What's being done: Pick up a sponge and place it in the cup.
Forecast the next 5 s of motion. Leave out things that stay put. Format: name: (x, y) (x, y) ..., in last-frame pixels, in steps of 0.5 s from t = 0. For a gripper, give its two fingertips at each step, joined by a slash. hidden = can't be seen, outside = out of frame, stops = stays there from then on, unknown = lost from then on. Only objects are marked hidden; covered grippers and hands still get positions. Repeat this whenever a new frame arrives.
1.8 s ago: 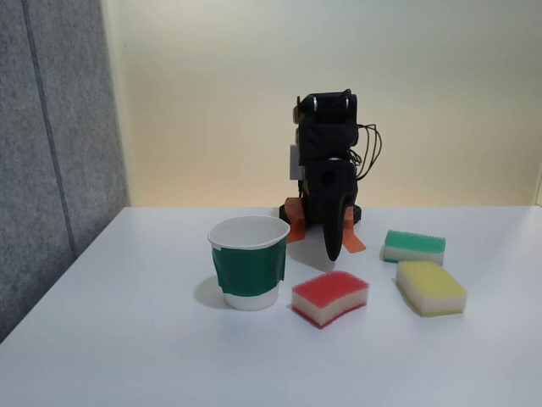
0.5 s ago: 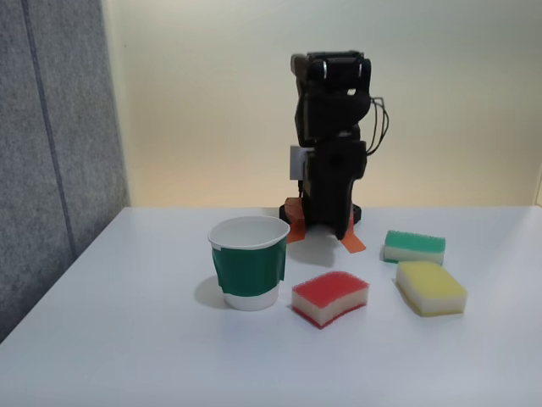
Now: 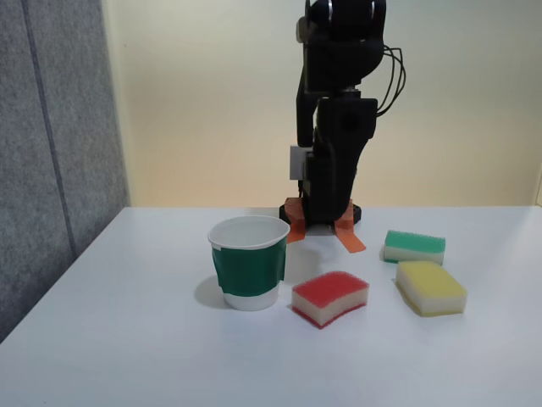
red and white sponge: (330, 298) (330, 298) (330, 298) (330, 298) (330, 298) (335, 302) (352, 288) (347, 231) (297, 173) (246, 178) (238, 188)
black robot gripper: (340, 215)/(336, 212) (347, 246)/(343, 242) (346, 276)/(340, 269) (350, 291)/(329, 274) (356, 303)/(315, 273) (355, 314)/(317, 283) (356, 301)/(340, 282) (347, 242)/(339, 230) (291, 184)/(296, 176) (240, 189)/(249, 180) (232, 200)/(244, 189)

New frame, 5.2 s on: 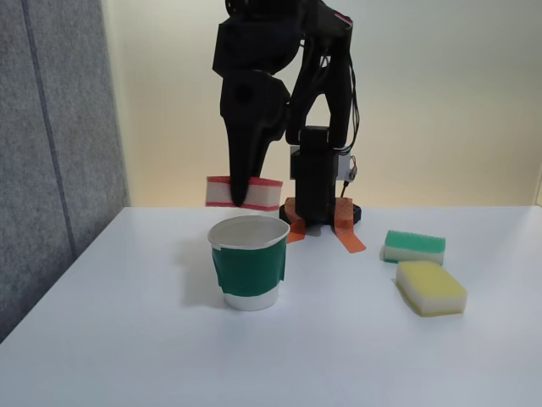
red and white sponge: (244, 193) (256, 236) (249, 254) stops
black robot gripper: (238, 205)/(250, 193) (250, 205)/(264, 197) (270, 201)/(277, 195) (312, 223)/(313, 218) (335, 245)/(334, 239) (337, 252)/(336, 247) (335, 257)/(334, 252) stops

